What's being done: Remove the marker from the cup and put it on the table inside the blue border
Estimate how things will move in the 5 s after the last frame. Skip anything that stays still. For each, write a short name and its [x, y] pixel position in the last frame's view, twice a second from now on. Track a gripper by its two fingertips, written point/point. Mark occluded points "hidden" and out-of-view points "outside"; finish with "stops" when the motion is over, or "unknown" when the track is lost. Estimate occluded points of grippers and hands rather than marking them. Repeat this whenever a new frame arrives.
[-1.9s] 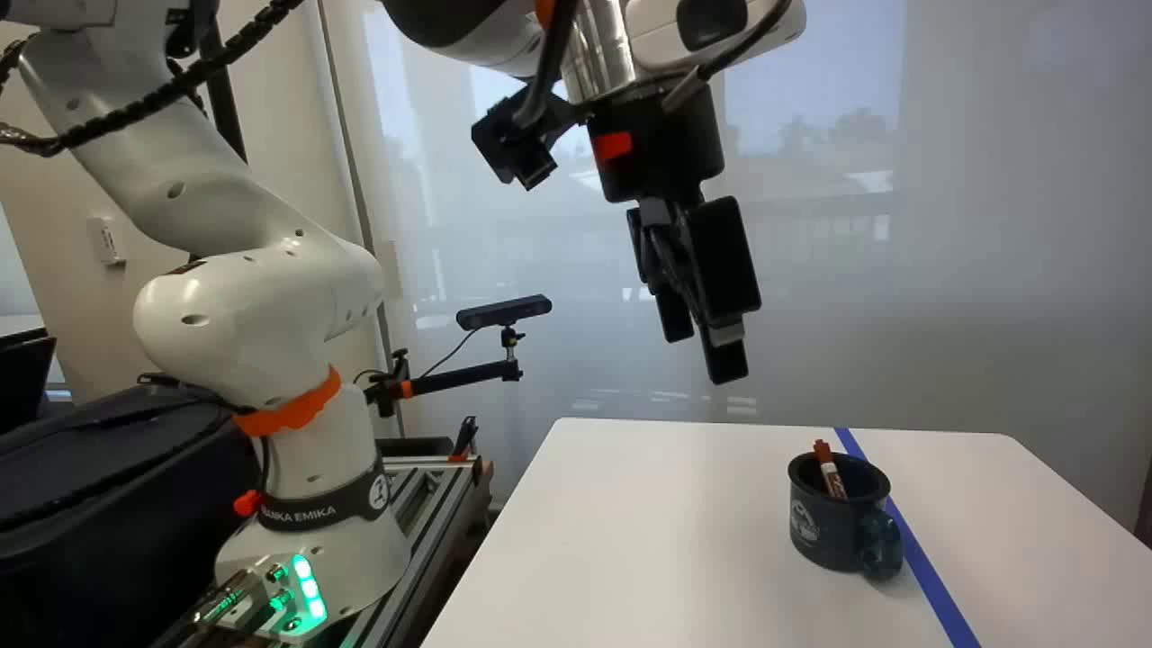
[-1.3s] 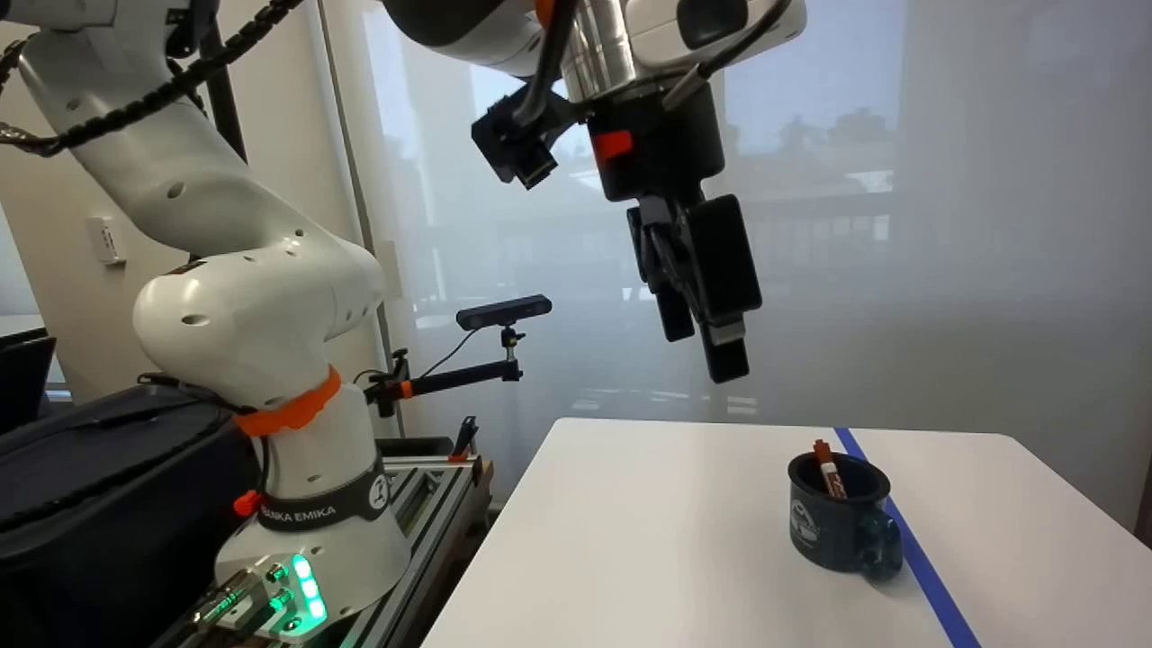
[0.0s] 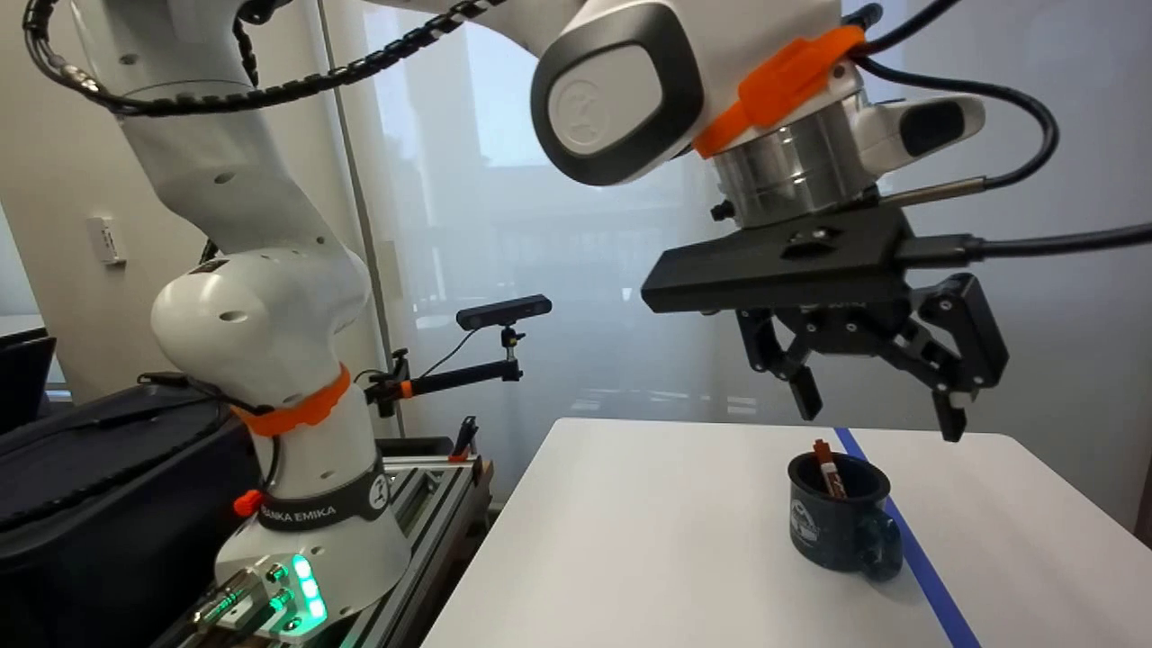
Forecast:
gripper: [952, 433]/[818, 417] [963, 411]/[831, 403] [946, 388]/[829, 387] [946, 395]/[836, 397] [945, 405]/[841, 410] [929, 423]/[832, 424] [911, 436]/[819, 434] [894, 441]/[823, 439] [856, 447]/[817, 445] [850, 465]/[805, 459] [846, 471]/[803, 466]

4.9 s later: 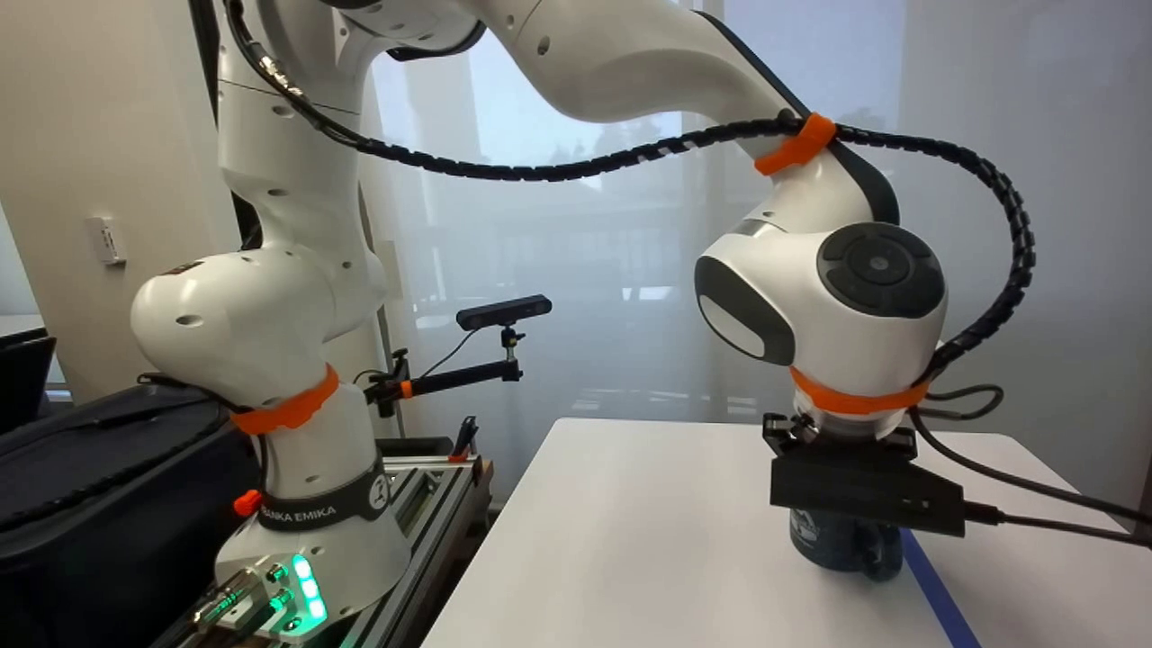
marker with red-brown cap: hidden hidden hidden hidden [835, 488] [838, 489] [855, 475] [847, 431] [829, 378] [805, 385] [794, 420]
gripper: [848, 472]/[803, 466] [845, 469]/[802, 464] [840, 473]/[800, 471] [844, 475]/[803, 476] [842, 476]/[807, 479] [832, 475]/[814, 477] [840, 463]/[824, 466] [855, 396]/[838, 400] [823, 348]/[810, 353] [797, 366]/[785, 370] [785, 404]/[774, 408]

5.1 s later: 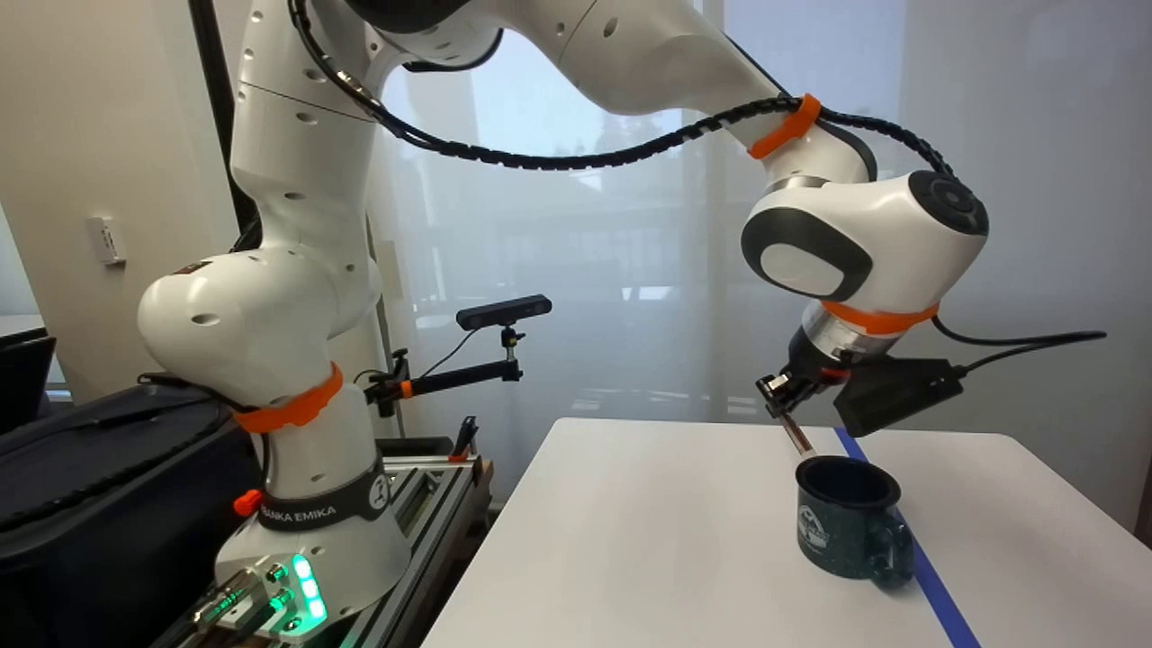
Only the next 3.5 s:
marker with red-brown cap: [792, 428] [786, 439] [780, 449] [775, 459] [770, 469] [765, 480] [756, 494] [745, 508]
gripper: [783, 410]/[772, 414] [778, 427]/[768, 431] [771, 436]/[762, 441] [761, 441]/[753, 445] [754, 447]/[744, 453] [769, 440]/[744, 454] [803, 411]/[766, 432] [833, 372]/[784, 386]

